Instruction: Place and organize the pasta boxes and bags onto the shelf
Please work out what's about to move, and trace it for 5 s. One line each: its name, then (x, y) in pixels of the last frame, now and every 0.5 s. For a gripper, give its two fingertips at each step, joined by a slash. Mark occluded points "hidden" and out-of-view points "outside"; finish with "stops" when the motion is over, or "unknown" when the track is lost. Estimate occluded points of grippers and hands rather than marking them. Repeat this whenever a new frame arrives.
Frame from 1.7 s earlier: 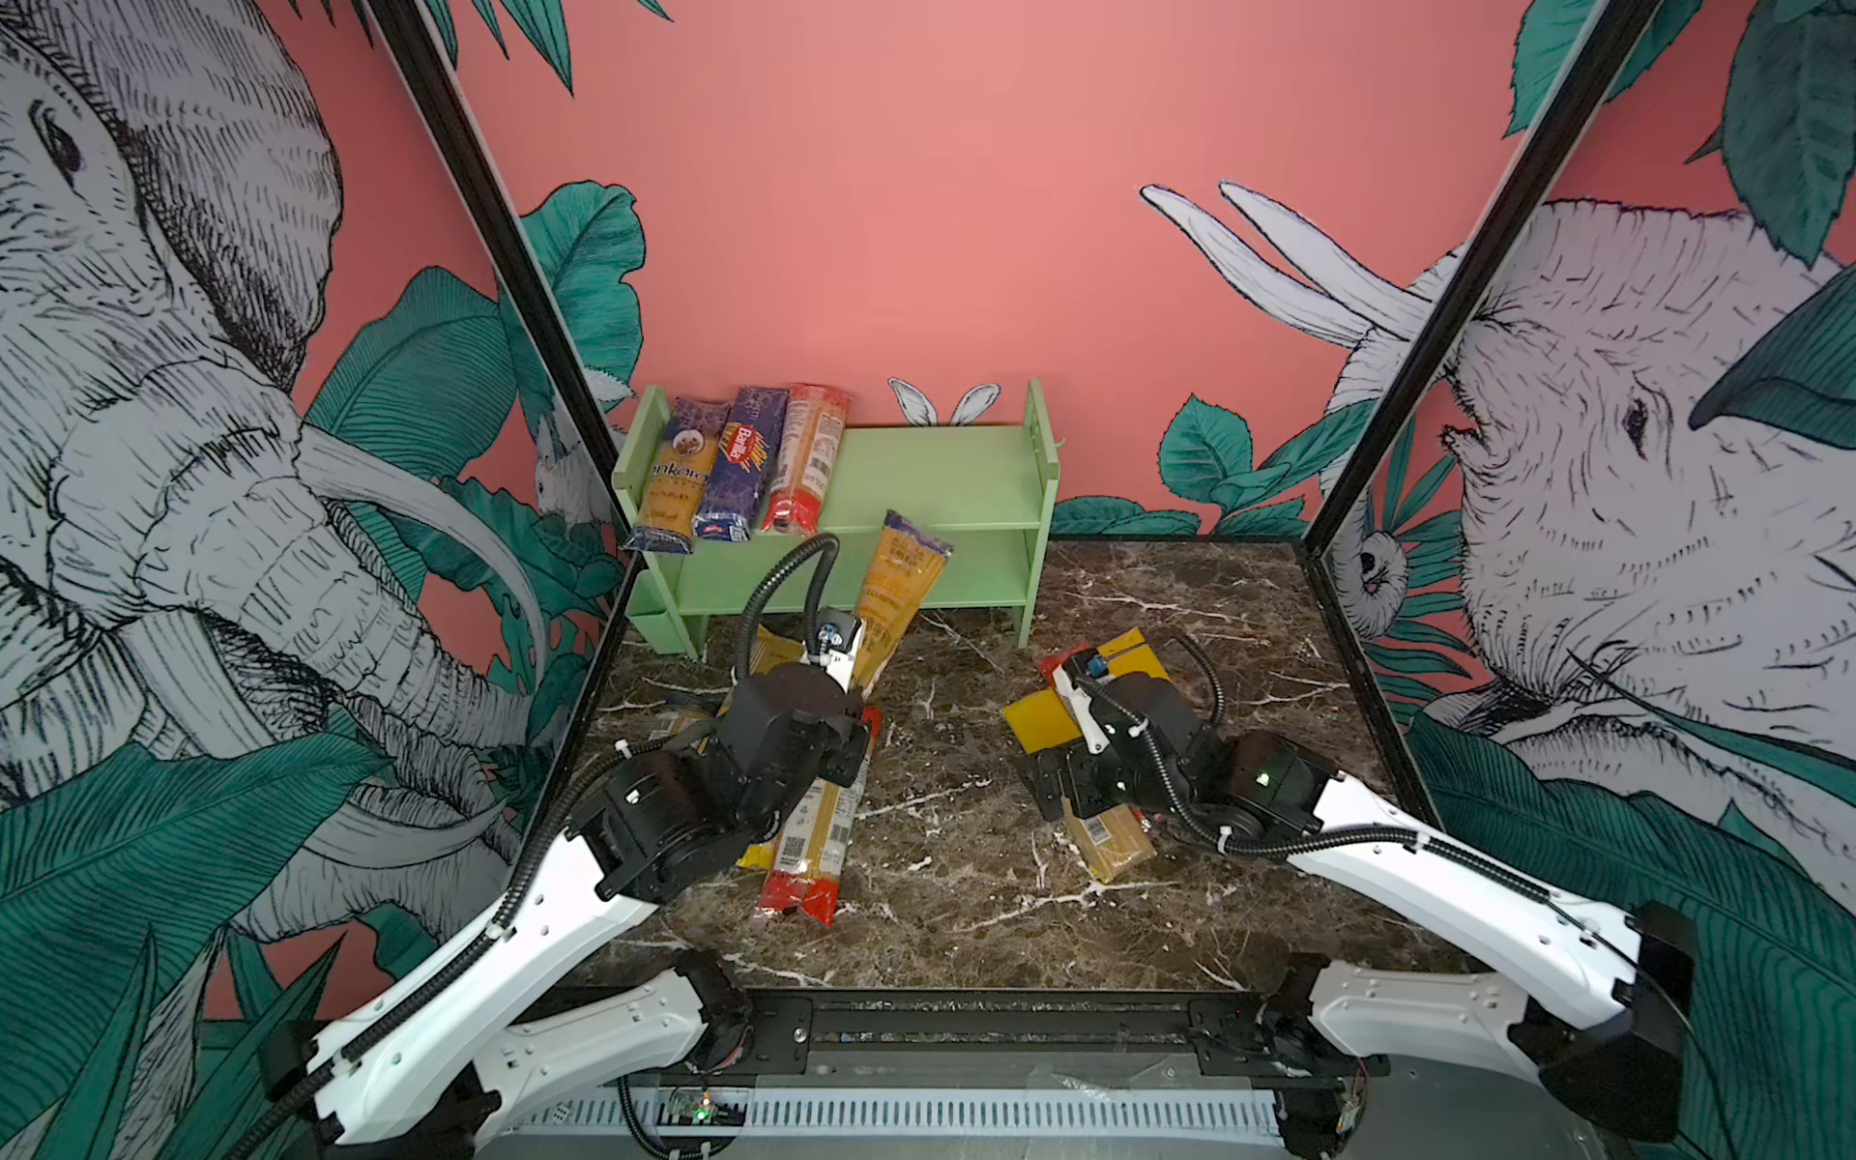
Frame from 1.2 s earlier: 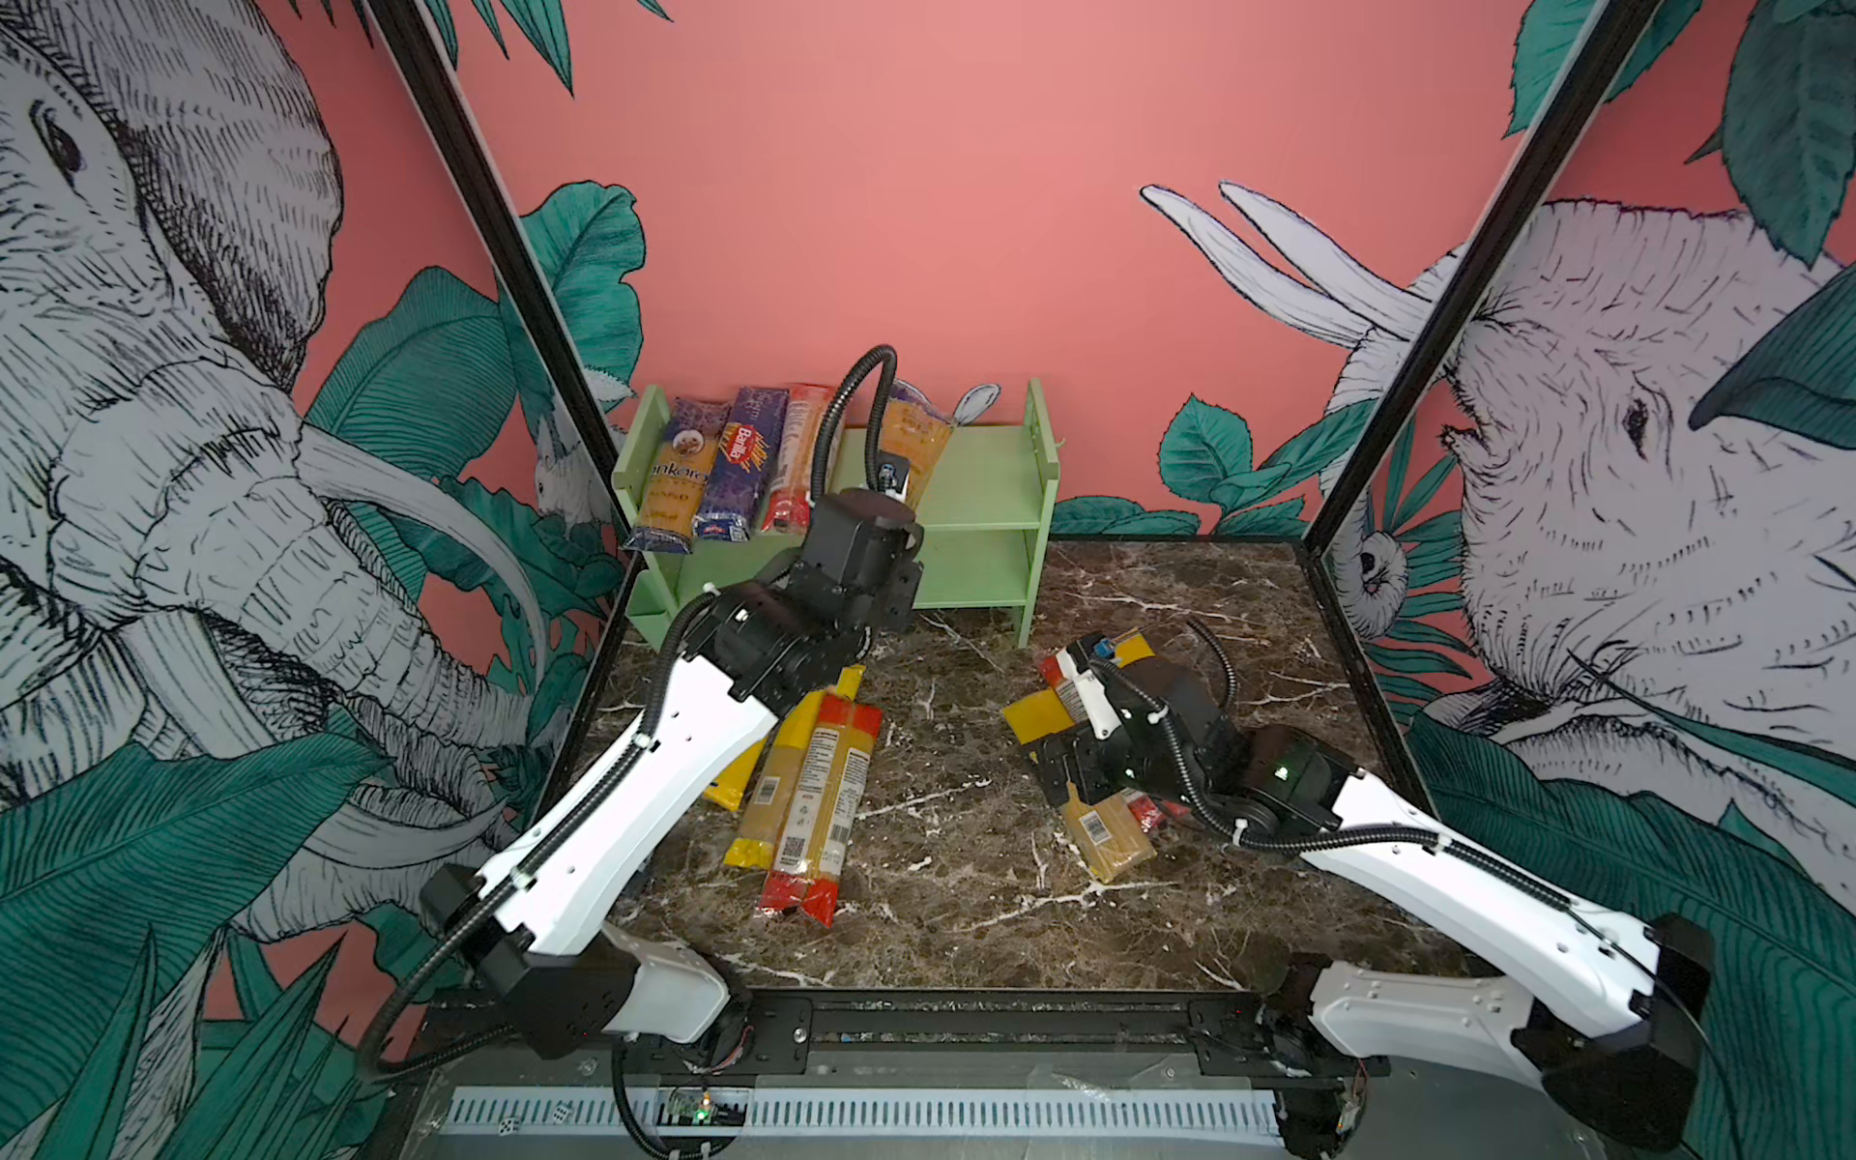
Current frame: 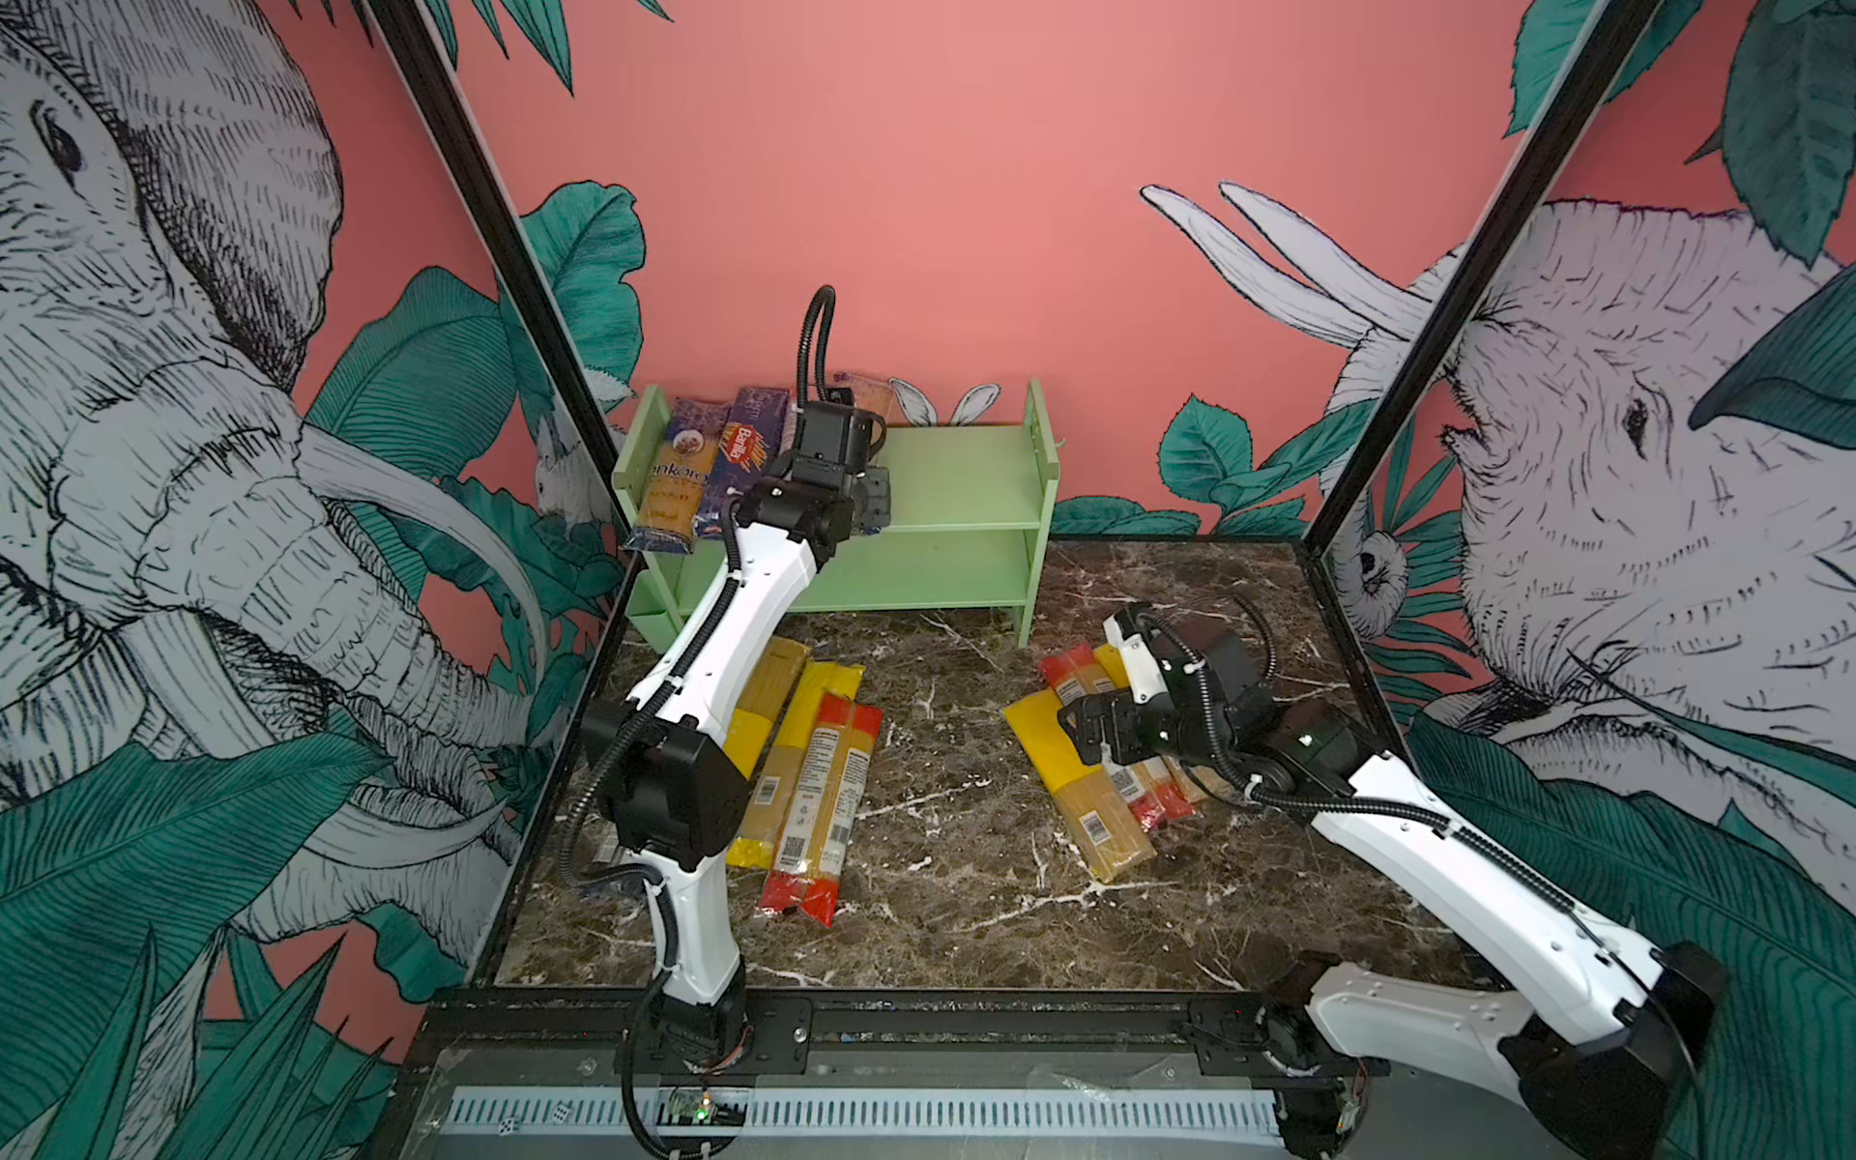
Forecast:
red spaghetti bag: (824, 809) (824, 809) (824, 809) (824, 809) (824, 809) (824, 809) (834, 806) (850, 800) (860, 807) (859, 818) (891, 801)
robot's left gripper: (844, 484)/(867, 483) (850, 478)/(885, 477) (843, 441)/(890, 437) (837, 554)/(895, 556) (789, 746)/(845, 744) (779, 837)/(853, 837) (779, 868)/(855, 868) (824, 851)/(869, 849) (849, 846)/(870, 847) (840, 863)/(860, 866) (899, 825)/(922, 831)
robot's right gripper: (1061, 716)/(1132, 697) (1062, 714)/(1131, 697) (1062, 709)/(1131, 693) (1071, 720)/(1141, 705) (1020, 767)/(1086, 739) (999, 768)/(1066, 737) (1004, 766)/(1072, 735) (1012, 763)/(1081, 733) (1023, 763)/(1093, 733) (1027, 765)/(1097, 735) (1037, 766)/(1108, 737)

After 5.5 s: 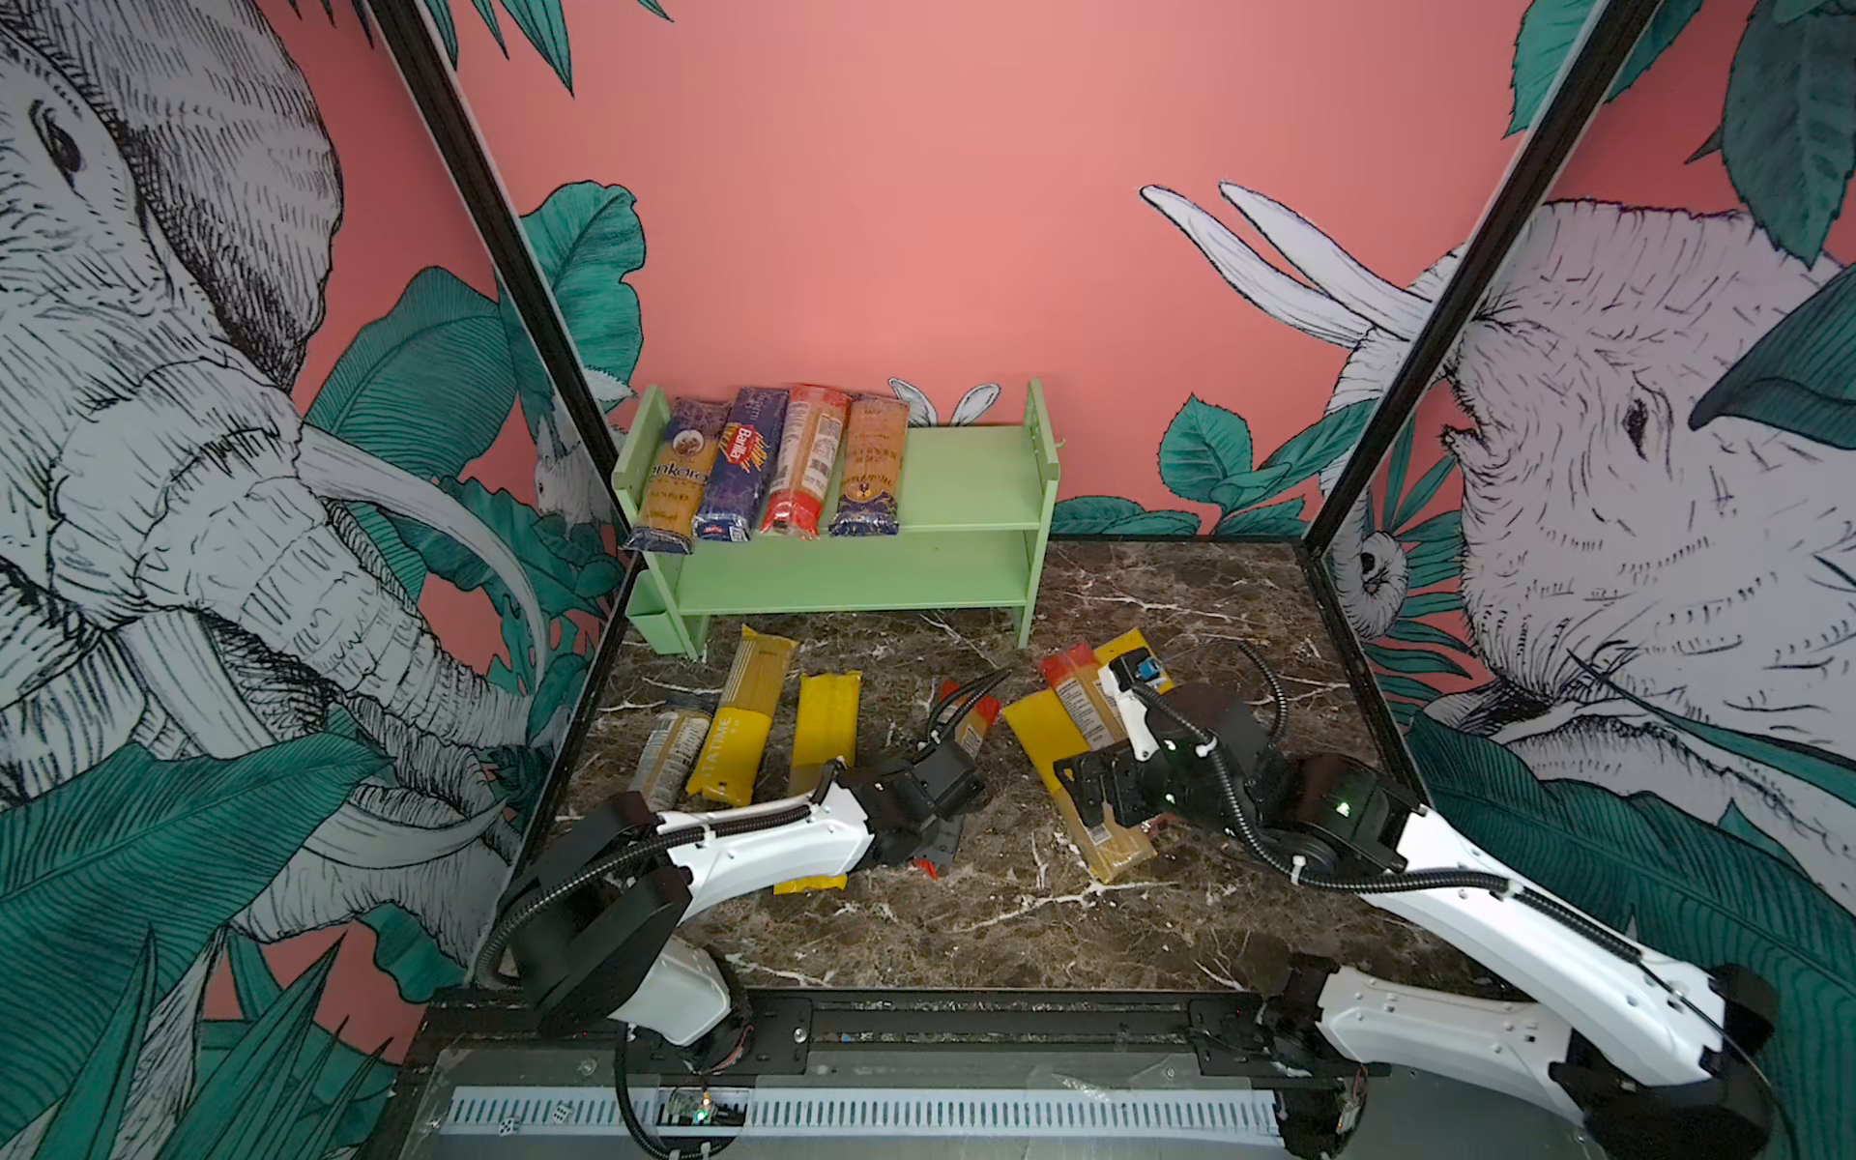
red spaghetti bag: (934, 774) (916, 743) (898, 617) (927, 449) (964, 401) (938, 397) (933, 413) (932, 432) (931, 449) stops
robot's left gripper: (924, 818)/(938, 822) (898, 802)/(913, 808) (847, 729)/(864, 735) (910, 535)/(929, 538) (961, 456)/(978, 458) (928, 454)/(944, 454) (932, 473)/(947, 473) (918, 454)/(951, 453) (921, 443)/(957, 441) (874, 489)/(930, 485) (781, 705)/(854, 700)
robot's right gripper: (1057, 767)/(1129, 739) (1053, 767)/(1127, 738) (1049, 758)/(1123, 729) (1059, 748)/(1133, 717) (1077, 733)/(1154, 705) (1079, 728)/(1155, 703) (1081, 727)/(1156, 702) (1084, 723)/(1160, 701) (1082, 722)/(1156, 700) (1077, 718)/(1152, 696) (1068, 720)/(1141, 700)

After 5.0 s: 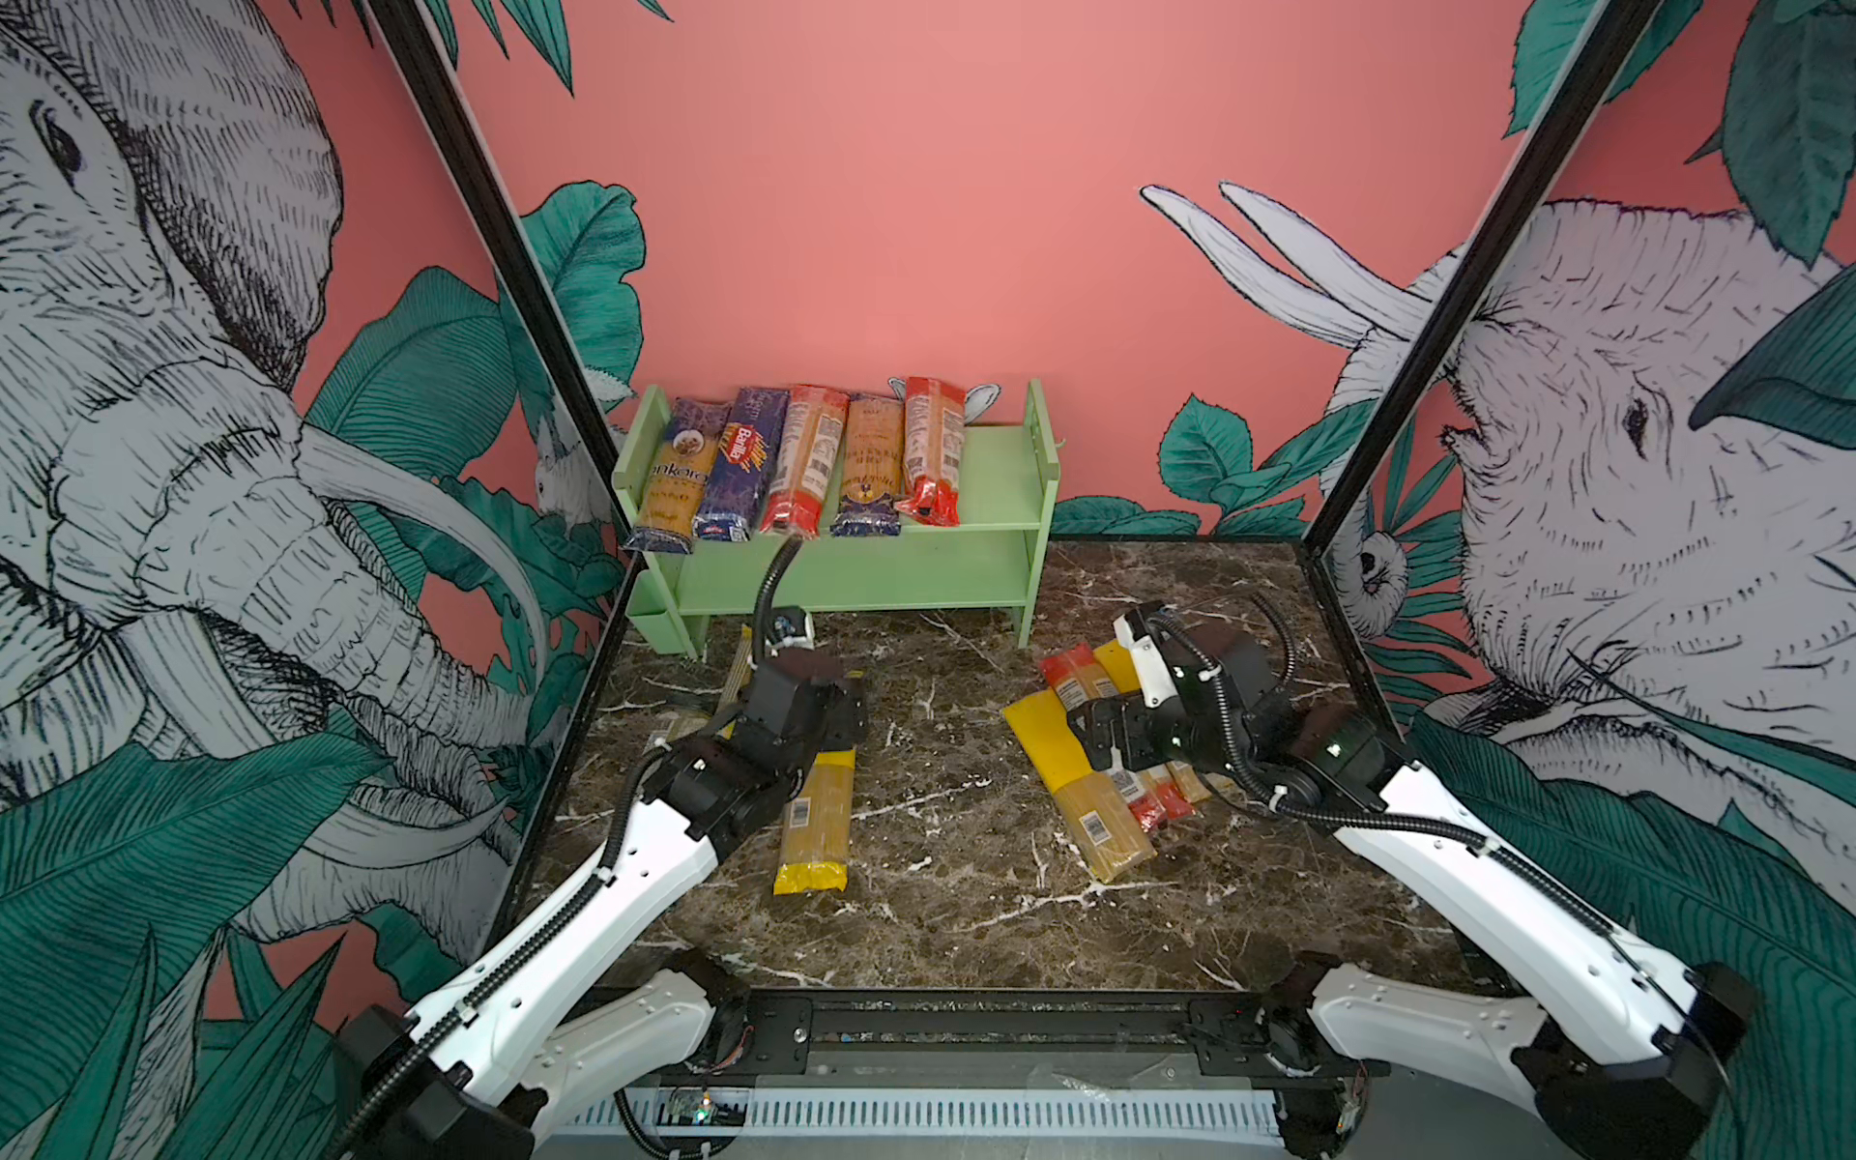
yellow spaghetti bag: (821, 780) (821, 780) (822, 779) (826, 771) (831, 764) (836, 789) (836, 780) (828, 727) (833, 707) (879, 618) (953, 484)
robot's left gripper: (786, 690)/(855, 685) (761, 822)/(838, 812) (773, 860)/(847, 851) (787, 838)/(856, 829) (836, 807)/(849, 805) (823, 842)/(838, 841) (820, 825)/(836, 825) (802, 794)/(819, 795) (806, 786)/(823, 788) (792, 710)/(811, 714) (897, 558)/(916, 561)
robot's right gripper: (1069, 719)/(1142, 699) (1016, 759)/(1088, 730) (1005, 769)/(1077, 740) (1009, 769)/(1082, 740) (1018, 766)/(1092, 737) (1019, 768)/(1092, 739) (1020, 770)/(1094, 740) (1022, 768)/(1096, 737) (1022, 768)/(1096, 737) (1017, 752)/(1091, 718) (1043, 724)/(1119, 694)

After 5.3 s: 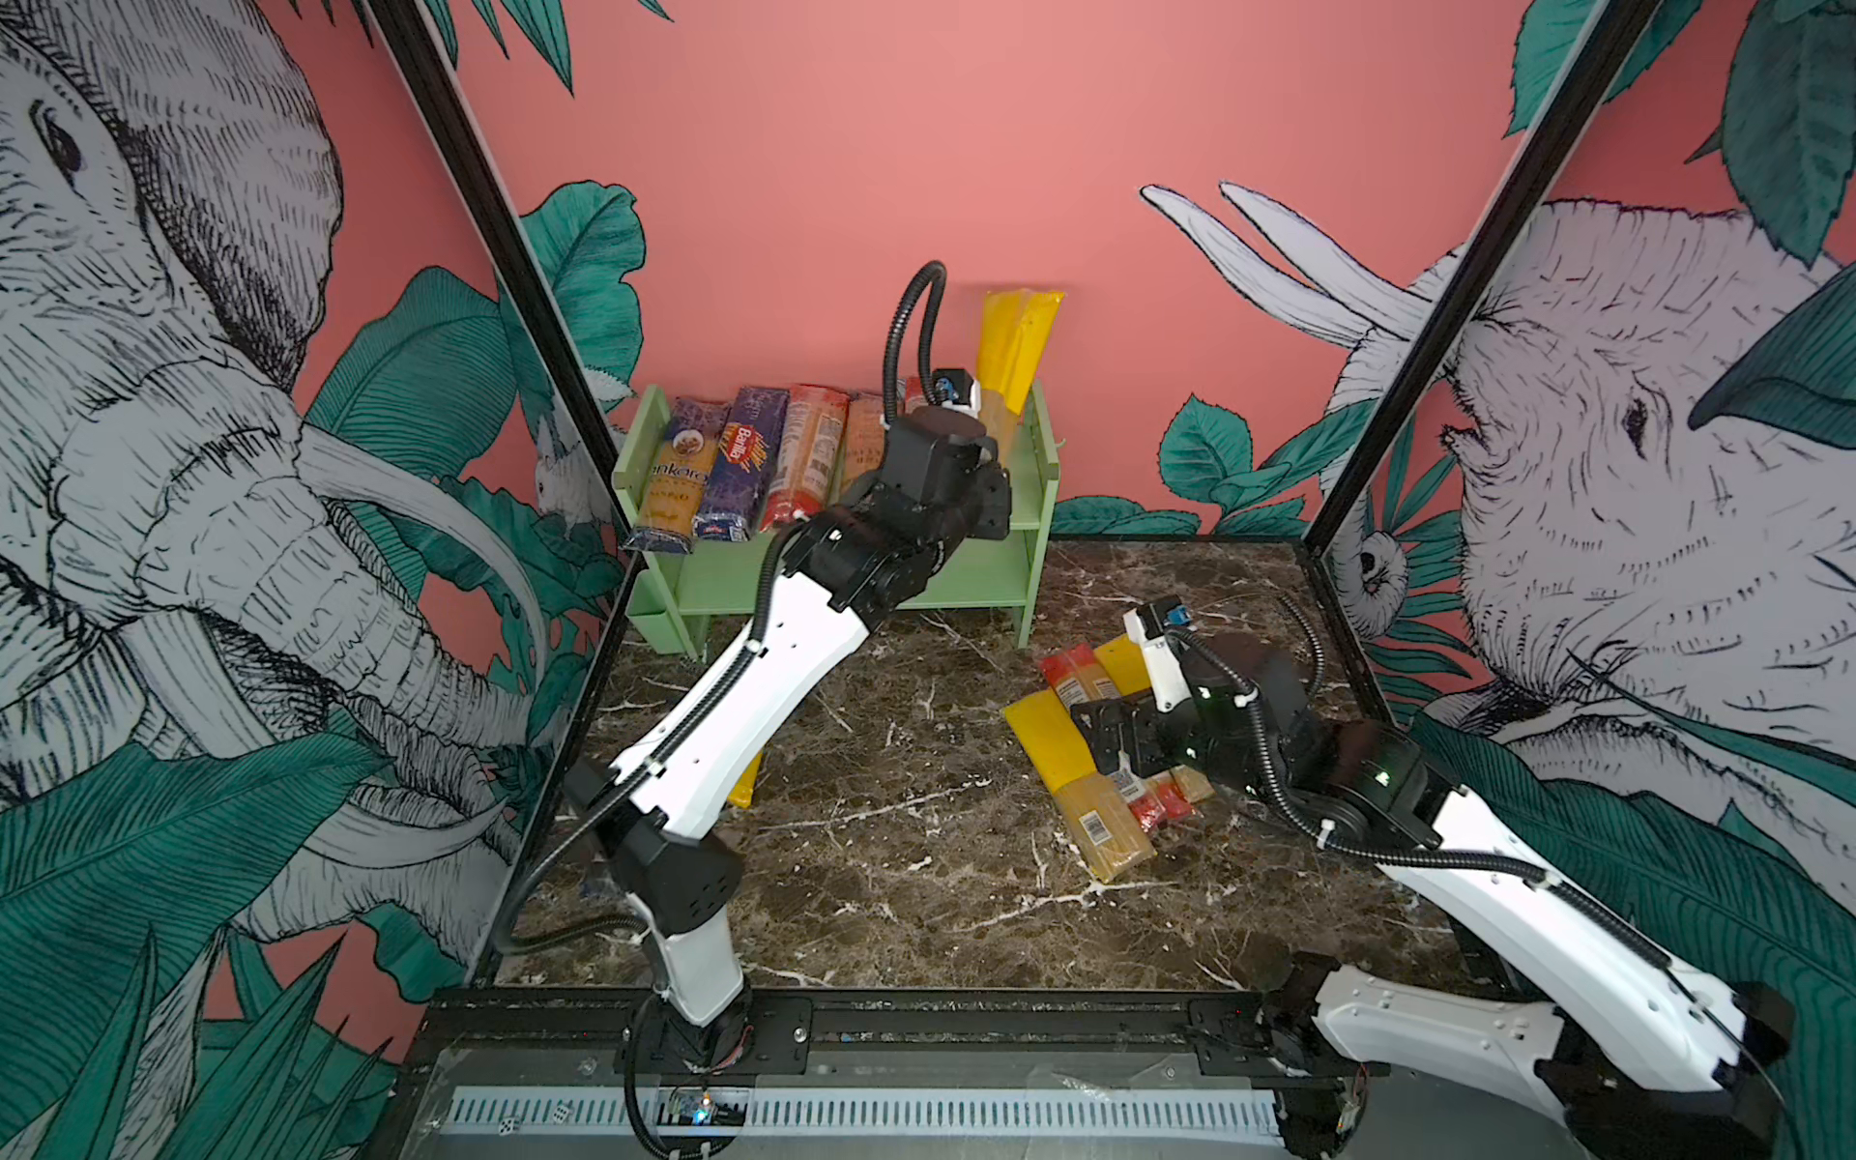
yellow spaghetti bag: (998, 403) (1002, 384) (994, 380) (984, 390) (981, 407) (986, 416) (992, 435) (998, 449) stops
robot's left gripper: (975, 466)/(993, 468) (1001, 437)/(1018, 436) (990, 436)/(1006, 434) (990, 446)/(1006, 443) (981, 457)/(996, 454) (988, 460)/(1004, 457) (992, 439)/(1022, 431) (978, 461)/(1034, 453) (875, 574)/(960, 578) (814, 737)/(893, 745) (816, 794)/(890, 803)
robot's right gripper: (1074, 710)/(1151, 683) (1106, 695)/(1185, 674) (1104, 658)/(1183, 636) (1095, 631)/(1173, 608) (1101, 631)/(1178, 610) (1108, 632)/(1185, 612) (1113, 634)/(1191, 615) (1112, 652)/(1189, 635) (1095, 730)/(1166, 717) (1074, 786)/(1140, 777) (1062, 833)/(1128, 817)

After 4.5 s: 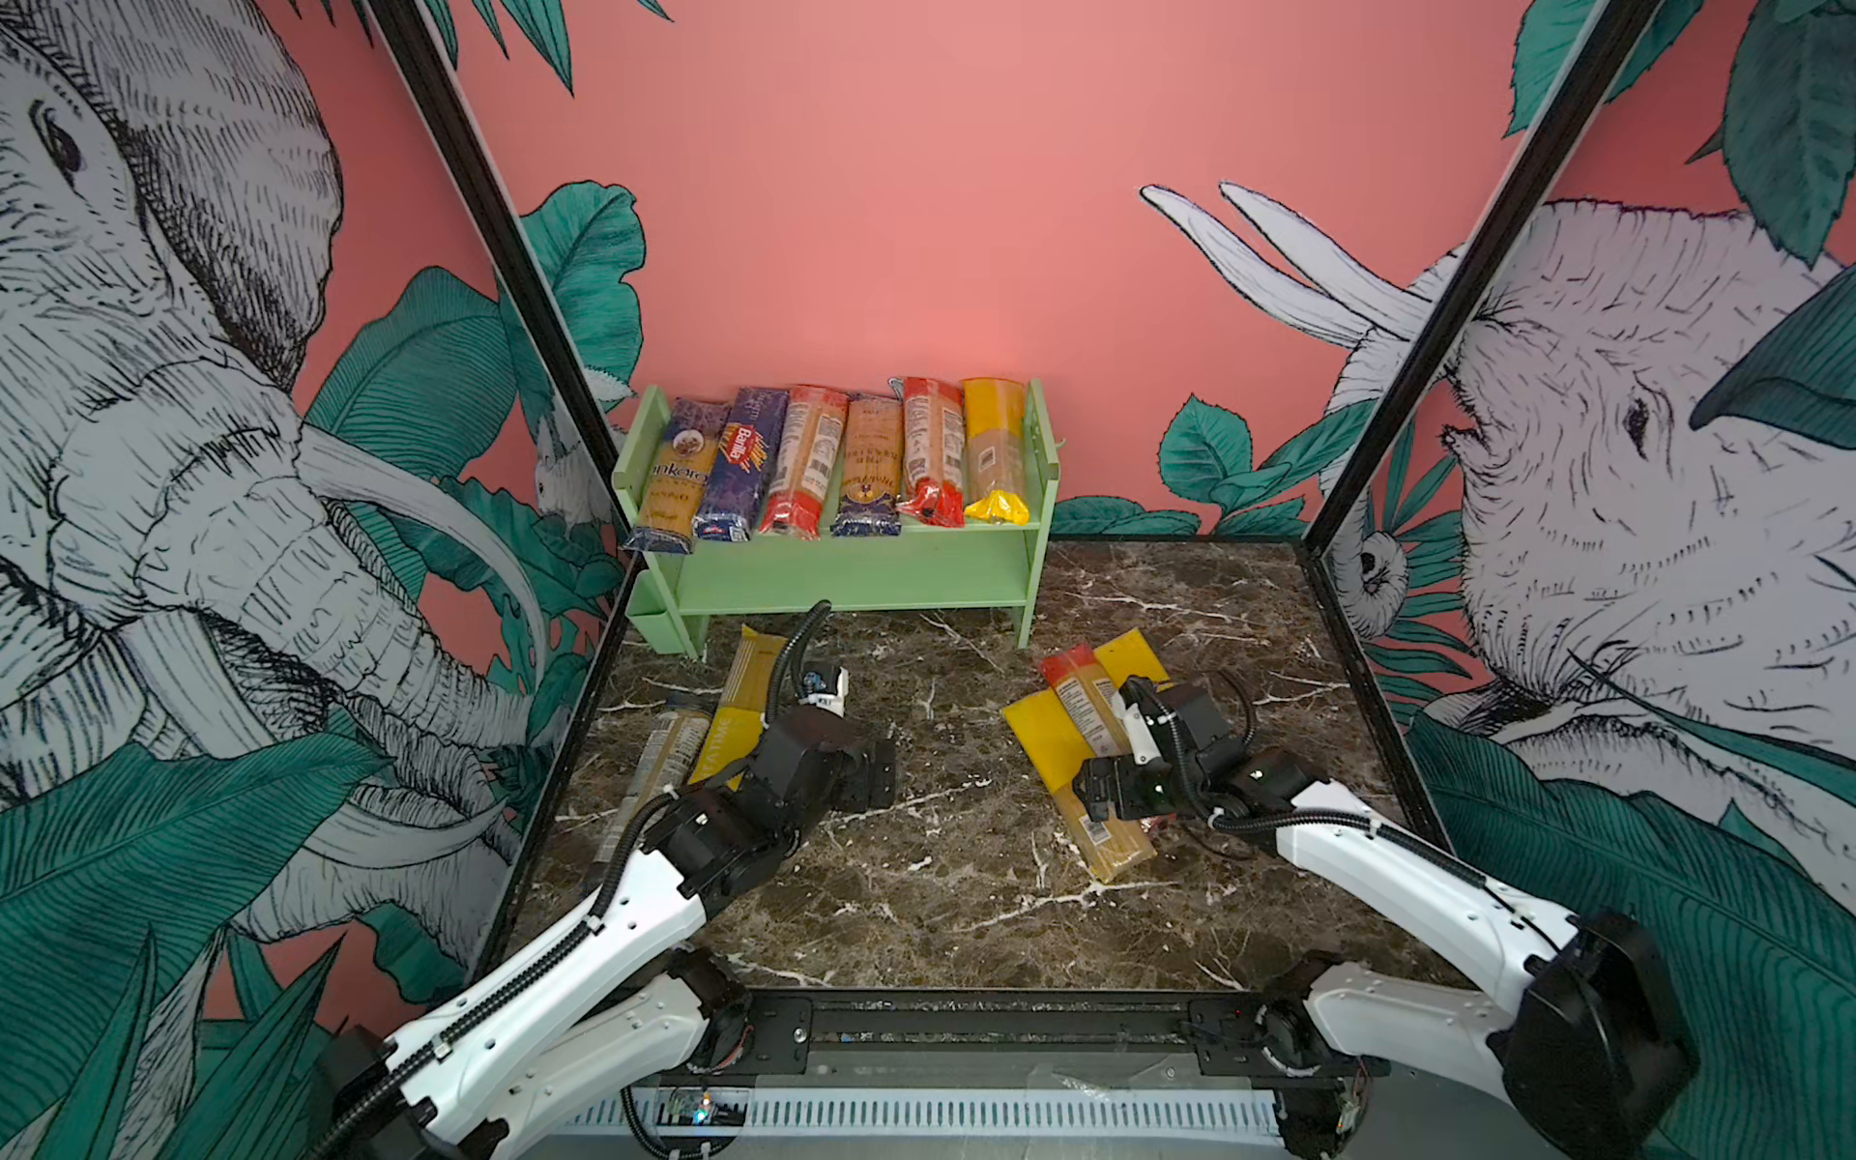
yellow spaghetti bag: (1076, 783) (1076, 783) (1076, 783) (1076, 783) (1068, 775) (1054, 780) (1033, 773) (1020, 755) (997, 708) (970, 641) (957, 591)
robot's left gripper: (814, 737)/(893, 745) (816, 794)/(890, 803) (824, 787)/(897, 796) (829, 785)/(902, 793) (830, 781)/(902, 789) (818, 773)/(893, 780) (796, 776)/(873, 782) (792, 775)/(869, 781) (777, 778)/(856, 782) stops
robot's right gripper: (1074, 787)/(1140, 778) (1062, 833)/(1128, 817) (1072, 844)/(1139, 828) (1060, 825)/(1121, 811) (1069, 813)/(1093, 807) (1055, 815)/(1079, 809) (1038, 810)/(1060, 804) (1027, 792)/(1049, 785) (1004, 741)/(1027, 733) (971, 666)/(995, 658) (953, 627)/(976, 620)

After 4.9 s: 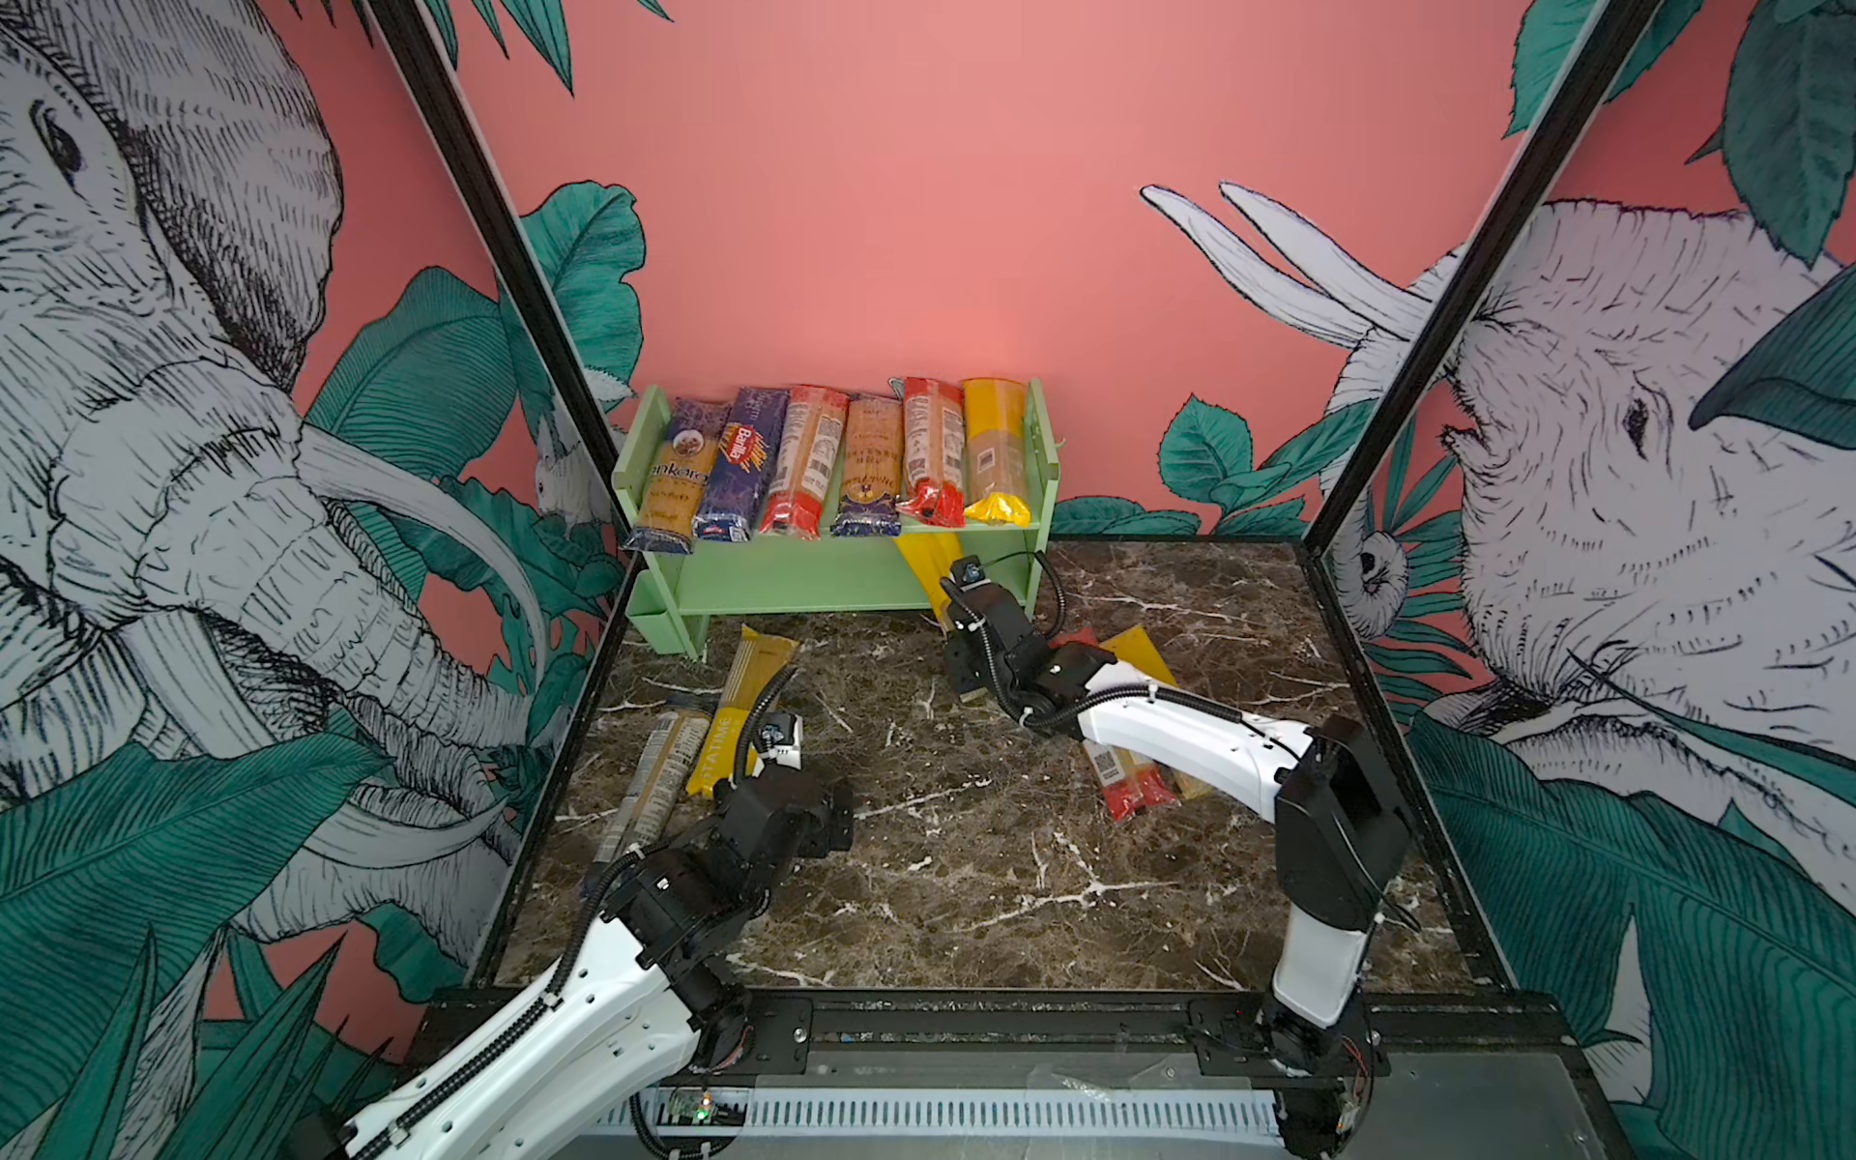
robot's left gripper: (765, 779)/(846, 783) (763, 780)/(844, 785) (762, 778)/(844, 783) (761, 778)/(843, 782) (759, 780)/(840, 784) (740, 789)/(824, 788) (697, 804)/(778, 782) (711, 783)/(785, 759) stops
robot's right gripper: (954, 635)/(978, 628) (967, 612)/(991, 608) (969, 596)/(992, 594) (956, 581)/(996, 580) (949, 565)/(998, 566) (960, 578)/(1029, 579) (1013, 678)/(1085, 669) (1028, 746)/(1094, 731) (997, 772)/(1054, 750) (949, 787)/(997, 757) (927, 769)/(974, 738)

